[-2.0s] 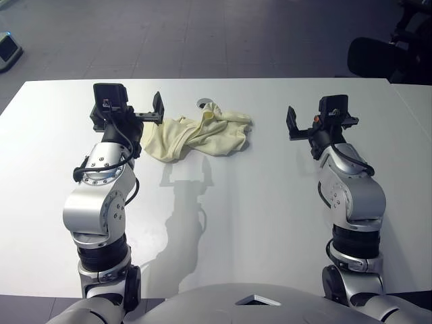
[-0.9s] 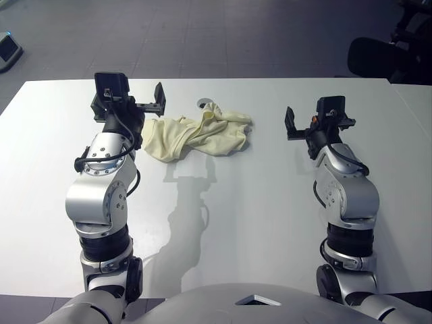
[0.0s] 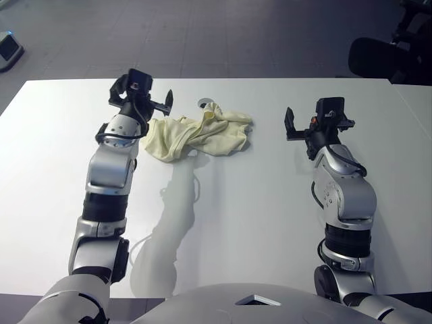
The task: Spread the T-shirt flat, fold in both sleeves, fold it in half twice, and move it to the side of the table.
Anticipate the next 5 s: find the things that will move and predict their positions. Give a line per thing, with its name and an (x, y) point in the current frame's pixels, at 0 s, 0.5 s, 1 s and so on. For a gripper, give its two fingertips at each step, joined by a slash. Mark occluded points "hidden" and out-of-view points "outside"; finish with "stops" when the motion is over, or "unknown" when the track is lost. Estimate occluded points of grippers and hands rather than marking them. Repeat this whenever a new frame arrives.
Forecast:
pale yellow T-shirt: (196, 134) (216, 144) (223, 167) (228, 185) (227, 185) (227, 185) (227, 185) (227, 185) (227, 184) (227, 142) (230, 130)
left gripper: (126, 74)/(171, 89) (189, 113)/(203, 144) (195, 122)/(209, 155) (195, 128)/(210, 163) (183, 132)/(198, 170) (184, 159)/(194, 199) (188, 185)/(193, 215) (187, 196)/(189, 205) (189, 196)/(190, 199) (182, 101)/(183, 104) (187, 110)/(188, 113)
right gripper: (288, 107)/(337, 106) (288, 101)/(337, 100) (261, 145)/(280, 123) (239, 178)/(234, 144) (237, 173)/(232, 154) (238, 169)/(236, 163) (238, 166)/(237, 163) (239, 165)/(238, 161) (240, 163)/(238, 160) (261, 87)/(261, 84) (264, 89)/(264, 86)

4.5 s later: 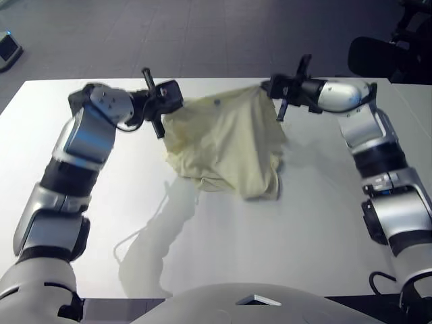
pale yellow T-shirt: (227, 142) (230, 130) (232, 117) (233, 122) (233, 152) (233, 182) (233, 194) (233, 194) (233, 194) (237, 192) (240, 186)
left gripper: (182, 101)/(183, 104) (187, 110)/(188, 113) (192, 119)/(192, 122) (192, 130)/(193, 136) (183, 146)/(188, 157) (174, 161)/(184, 177) (170, 173)/(182, 190) (172, 179)/(180, 190) (174, 182)/(177, 186) (169, 187)/(172, 190) (161, 187)/(164, 189)
right gripper: (261, 87)/(261, 84) (264, 89)/(264, 86) (266, 92)/(266, 88) (271, 106)/(272, 100) (280, 137)/(282, 126) (289, 168)/(292, 151) (284, 179)/(291, 158) (279, 181)/(288, 164) (281, 181)/(286, 175) (297, 184)/(300, 181) (311, 181)/(313, 179)

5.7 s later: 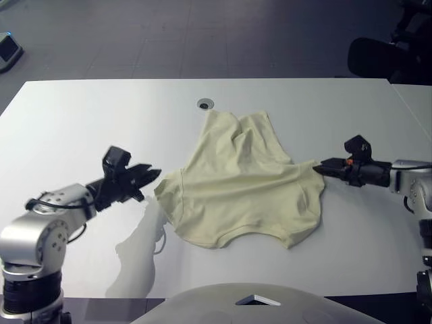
pale yellow T-shirt: (240, 186) (240, 186) (240, 184) (240, 178) (239, 176) (238, 174) (237, 173) (237, 173) (237, 173) (237, 172) (232, 171)
left gripper: (152, 165)/(161, 170) (177, 108)/(201, 121) (190, 114)/(217, 132) (182, 119)/(210, 131) (158, 124)/(192, 130) (131, 129)/(172, 130) (104, 133)/(152, 129) (103, 136)/(152, 131) (107, 140)/(155, 135) (104, 147)/(151, 142) (105, 150)/(151, 145)
right gripper: (313, 168)/(321, 162) (270, 126)/(294, 113) (257, 128)/(284, 111) (268, 127)/(296, 109) (280, 140)/(304, 130) (292, 156)/(309, 156) (304, 173)/(315, 183) (306, 178)/(314, 186) (308, 180)/(311, 183) (307, 177)/(309, 180) (272, 177)/(275, 179)

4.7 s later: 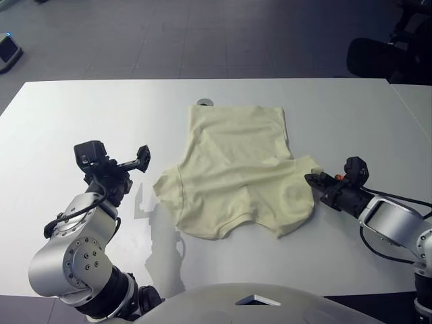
pale yellow T-shirt: (236, 172) (229, 171) (228, 171) (228, 171) (228, 171) (228, 172) (227, 173) (226, 173) (226, 173) (226, 173) (216, 175)
left gripper: (100, 151)/(146, 145) (109, 150)/(154, 145) (110, 148)/(155, 144) (115, 147)/(160, 146) (117, 147)/(161, 145) (117, 151)/(161, 150) (116, 159)/(160, 159) (128, 180)/(165, 177) (147, 189)/(168, 185) (154, 188)/(160, 186) (142, 179)/(146, 177)
right gripper: (304, 176)/(307, 178) (251, 178)/(254, 179) (278, 142)/(291, 140) (271, 192)/(289, 186) (272, 200)/(281, 196) (272, 197)/(280, 192) (270, 189)/(283, 177) (280, 157)/(308, 144) (283, 138)/(318, 127) (281, 138)/(316, 127) (288, 140)/(324, 131)

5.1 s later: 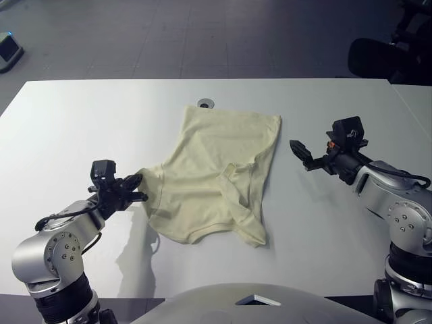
pale yellow T-shirt: (214, 176) (222, 173) (223, 173) (223, 173) (223, 173) (223, 174) (223, 174) (223, 173) (228, 203) (232, 216) (232, 198)
left gripper: (139, 176)/(142, 174) (188, 171)/(192, 169) (207, 172)/(216, 173) (129, 170)/(154, 184) (167, 200)/(168, 238) (178, 220)/(177, 238) (182, 230)/(181, 237) (184, 233)/(183, 237) (195, 275)/(194, 281) (200, 283)/(198, 286) (195, 225)/(195, 229)
right gripper: (290, 140)/(326, 132) (289, 142)/(325, 136) (280, 142)/(315, 134) (286, 180)/(311, 149) (283, 240)/(279, 200) (266, 241)/(261, 210) (259, 234)/(253, 217) (260, 223)/(257, 218) (285, 247)/(283, 243) (298, 266)/(296, 259) (284, 218)/(284, 212)

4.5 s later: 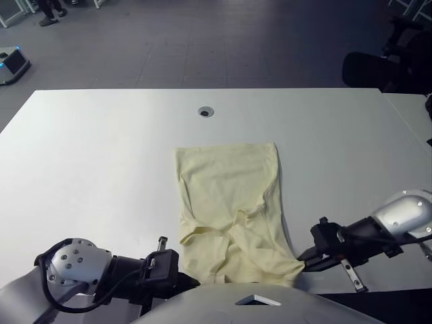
pale yellow T-shirt: (232, 216) (232, 198) (231, 180) (231, 165) (233, 157) (233, 158) (231, 161) (225, 173) (222, 180) (223, 179) (228, 174)
left gripper: (200, 283)/(198, 286) (195, 225)/(195, 229) (190, 168)/(191, 171) (188, 131)/(189, 134) (184, 131)/(188, 134) (180, 128)/(197, 142) (182, 129)/(192, 158) (199, 89)/(200, 128) (202, 89)/(208, 133) (209, 170)/(217, 209) (199, 163)/(210, 200)
right gripper: (298, 266)/(296, 259) (284, 218)/(284, 212) (270, 170)/(272, 166) (261, 140)/(265, 138) (261, 124)/(265, 121) (248, 114)/(266, 105) (257, 143)/(259, 118) (235, 163)/(233, 125) (219, 144)/(230, 110) (228, 131)/(248, 110) (256, 130)/(279, 109)

